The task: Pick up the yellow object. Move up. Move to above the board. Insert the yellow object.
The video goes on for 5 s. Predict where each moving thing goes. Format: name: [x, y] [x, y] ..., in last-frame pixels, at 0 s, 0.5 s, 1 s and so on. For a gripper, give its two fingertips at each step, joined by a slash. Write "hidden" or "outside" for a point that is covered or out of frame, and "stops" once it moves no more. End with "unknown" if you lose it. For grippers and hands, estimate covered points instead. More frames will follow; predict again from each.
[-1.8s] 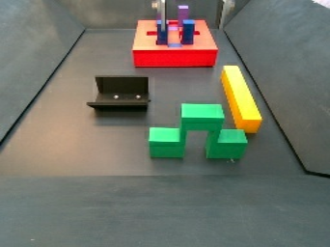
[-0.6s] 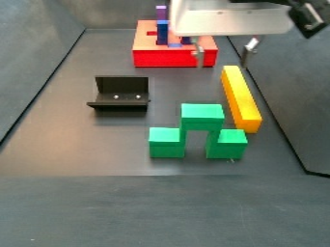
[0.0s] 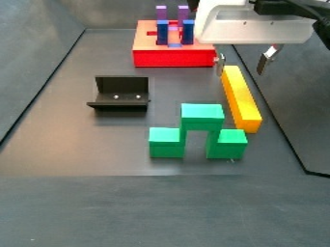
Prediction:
yellow bar: [241, 98] [241, 98] [241, 98] [241, 98] [241, 98] [242, 98] [242, 97] [241, 97] [241, 97] [243, 89] [259, 47]
gripper: [218, 73]/[257, 73] [215, 82]/[252, 81] [216, 89]/[252, 89] [221, 96]/[257, 95] [222, 99]/[259, 98] [221, 97]/[257, 96] [231, 96]/[247, 95] [231, 96]/[247, 96] [229, 95]/[245, 95] [227, 90]/[243, 90] [238, 56]/[257, 56]

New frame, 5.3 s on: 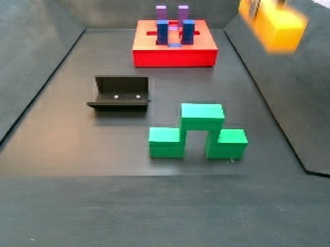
yellow bar: [270, 18] hidden hidden hidden hidden hidden hidden hidden [172, 6] [173, 8] [174, 9]
gripper: [252, 15]/[274, 14] outside outside outside outside outside outside outside [163, 1]/[176, 2] [164, 6]/[177, 6] [165, 6]/[178, 6]

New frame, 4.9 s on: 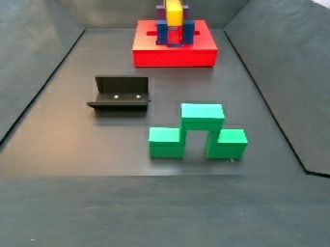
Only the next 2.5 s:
yellow bar: [174, 9] [175, 11] [176, 14] [173, 21] [173, 27] [173, 30]
gripper: [165, 6]/[177, 6] [167, 9]/[179, 9] [167, 12]/[180, 11] [165, 20]/[177, 19] [165, 27]/[177, 26] [165, 30]/[177, 29]

